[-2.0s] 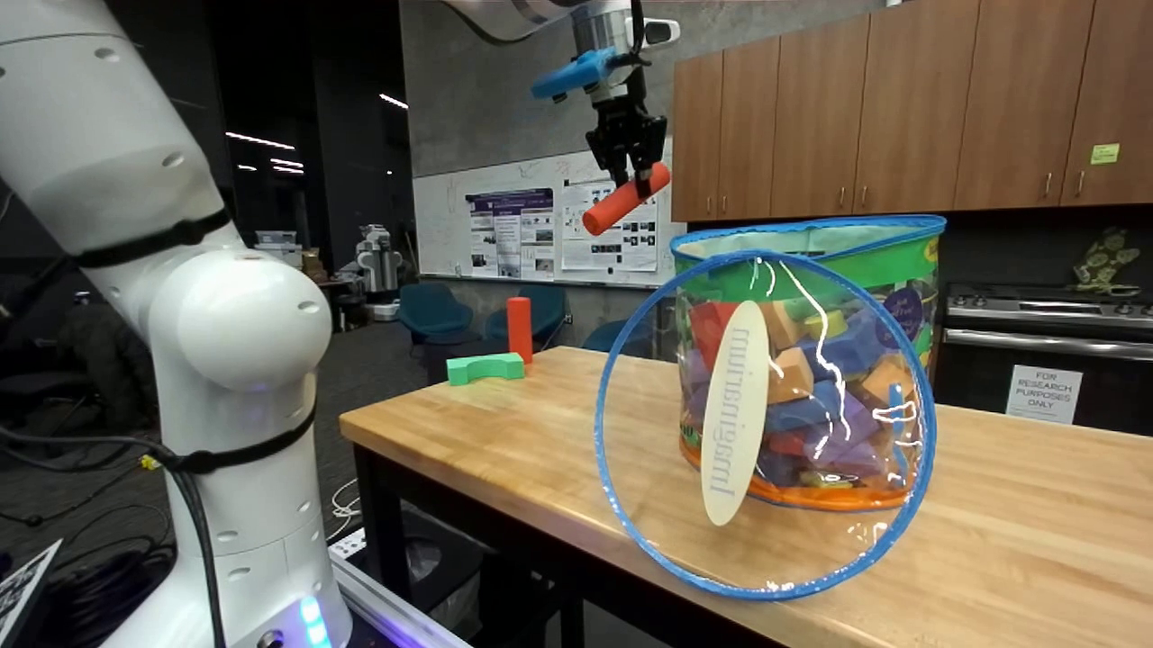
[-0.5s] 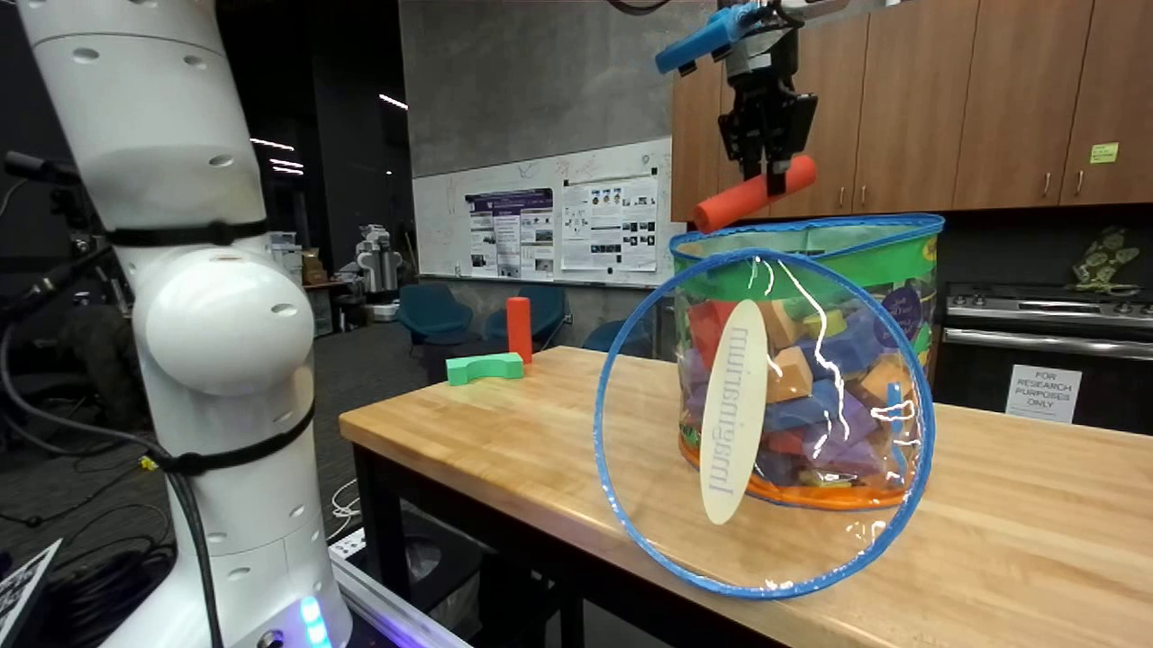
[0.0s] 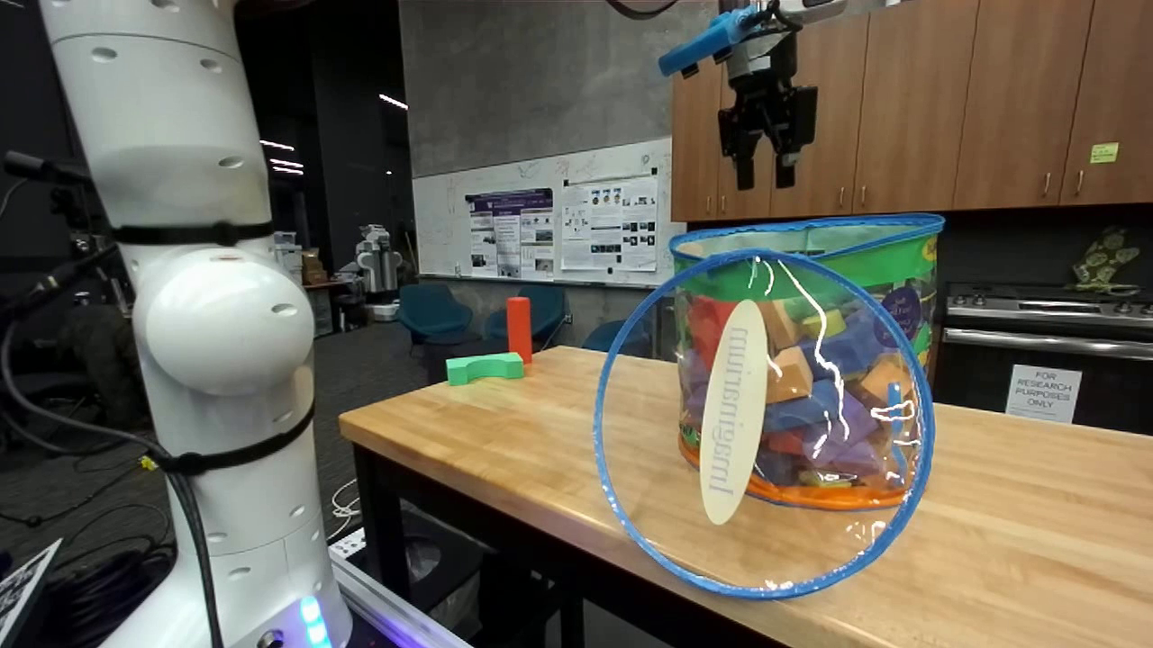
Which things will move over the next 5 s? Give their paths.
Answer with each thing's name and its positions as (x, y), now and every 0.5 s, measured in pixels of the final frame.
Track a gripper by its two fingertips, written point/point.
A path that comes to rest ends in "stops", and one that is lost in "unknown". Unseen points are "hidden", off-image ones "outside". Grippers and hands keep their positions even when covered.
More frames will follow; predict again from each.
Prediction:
gripper: (783, 190)/(747, 192) (762, 169)/(717, 173) (701, 178)/(660, 181) (664, 210)/(623, 211) (633, 251)/(593, 249) (598, 273)/(560, 269) (570, 283)/(534, 278) (556, 294)/(523, 288) (550, 295)/(518, 288) (533, 301)/(503, 293) (531, 315)/(507, 308)

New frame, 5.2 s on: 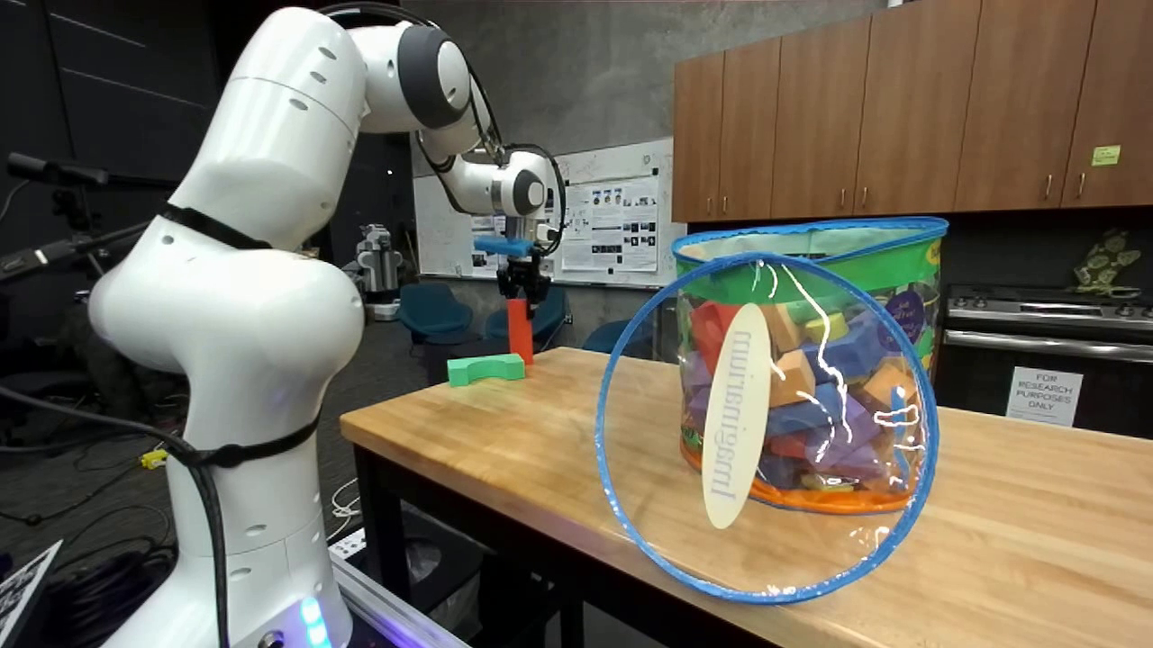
red rectangular block: (519, 331) (526, 323) (540, 305) (558, 286) (581, 271) (608, 248) (640, 205) (668, 162) (700, 145) (737, 169) (773, 196)
gripper: (530, 318)/(512, 314) (535, 311)/(523, 309) (547, 291)/(535, 289) (564, 270)/(551, 269) (586, 258)/(573, 256) (616, 234)/(601, 232) (647, 187)/(631, 187) (675, 137)/(659, 138) (704, 111)/(690, 115) (742, 143)/(731, 146) (778, 169)/(769, 171)

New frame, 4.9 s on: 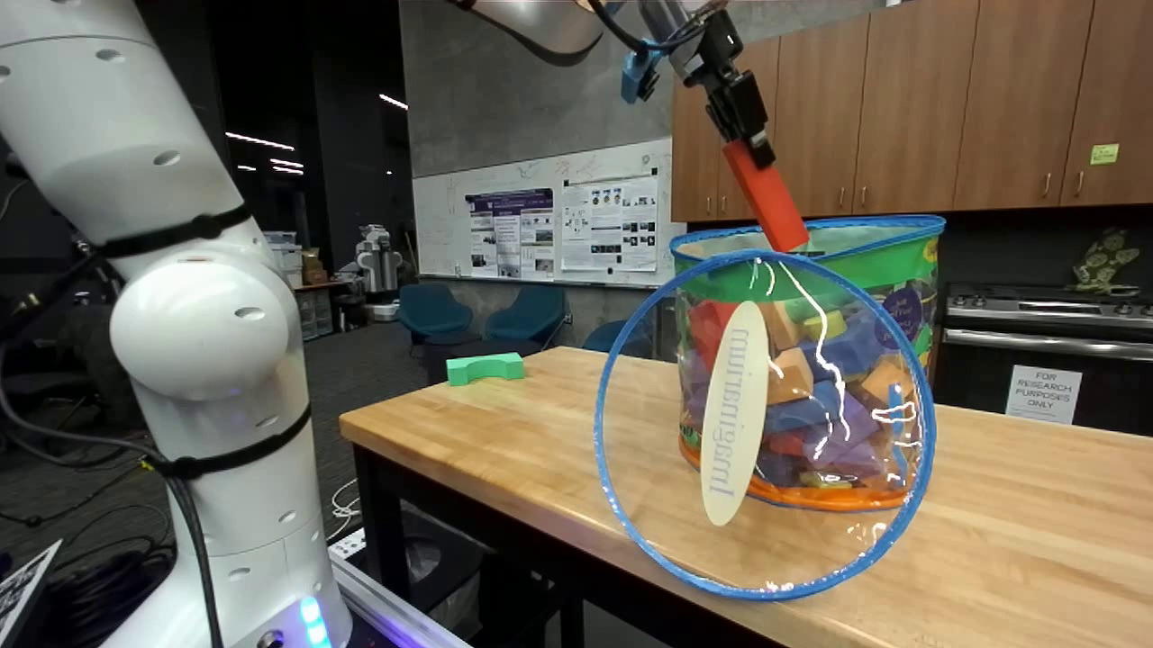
red rectangular block: (766, 193) (794, 204) (793, 247) (783, 260) stops
gripper: (768, 166)/(759, 168) (800, 175)/(792, 177) (791, 171)/(776, 174) (739, 172)/(720, 176) (670, 203)/(643, 201) (630, 249)/(598, 243) (594, 290)/(563, 283) (560, 317)/(533, 309) (523, 330)/(506, 320) (499, 344)/(488, 334) (490, 357)/(484, 348)

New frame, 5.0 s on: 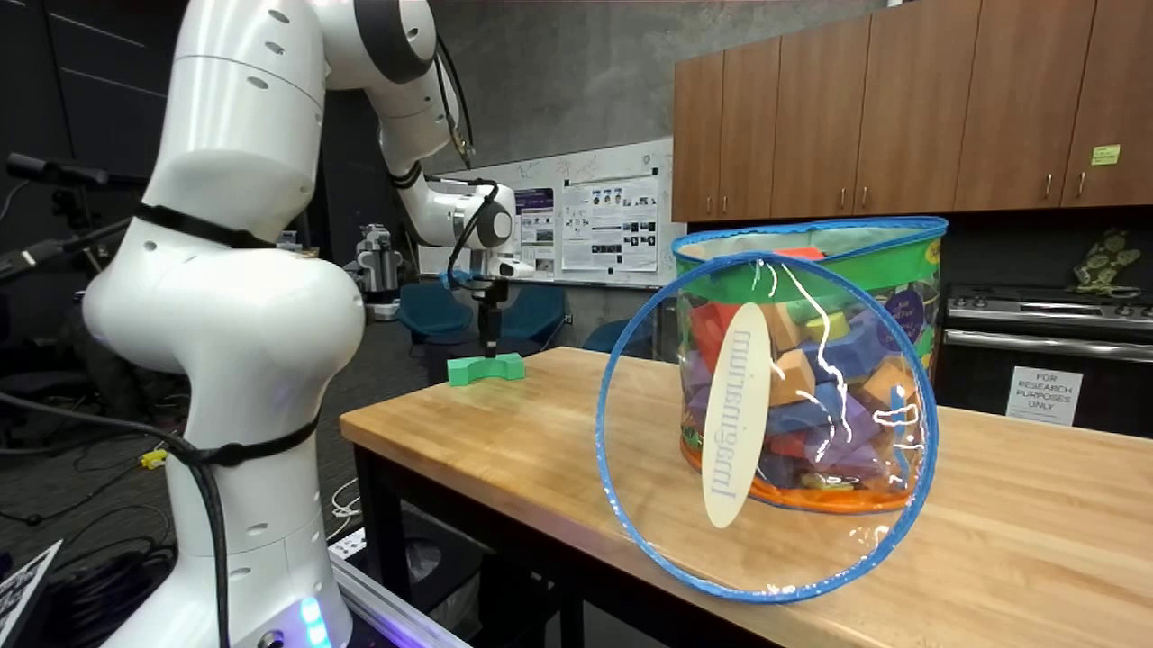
green notched block: (486, 369) (486, 369) (491, 360) (500, 345) (518, 320) (538, 305) (560, 274) (595, 235) (641, 194) (686, 185) (725, 201)
gripper: (490, 357)/(484, 348) (484, 368)/(480, 361) (483, 366)/(481, 363) (497, 344)/(494, 340) (515, 320)/(505, 316) (537, 308)/(523, 305) (559, 279)/(544, 277) (593, 241)/(577, 240) (637, 200)/(621, 199) (681, 186)/(666, 186) (717, 207)/(704, 205)

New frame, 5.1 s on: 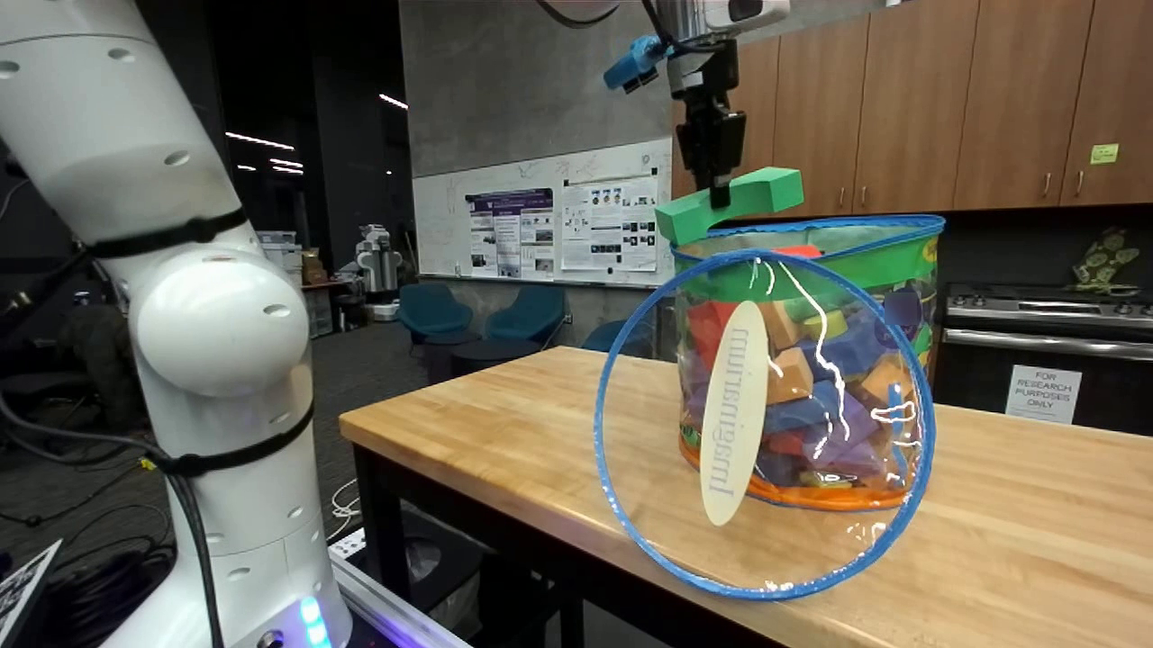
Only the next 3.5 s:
green notched block: (730, 203) (755, 212) (764, 258) stops
gripper: (720, 210)/(708, 207) (745, 219)/(736, 216) (760, 225)/(745, 219) (737, 213)/(715, 207) (693, 200)/(662, 195) (655, 208)/(621, 206) (632, 248)/(597, 245) (604, 297)/(571, 289)

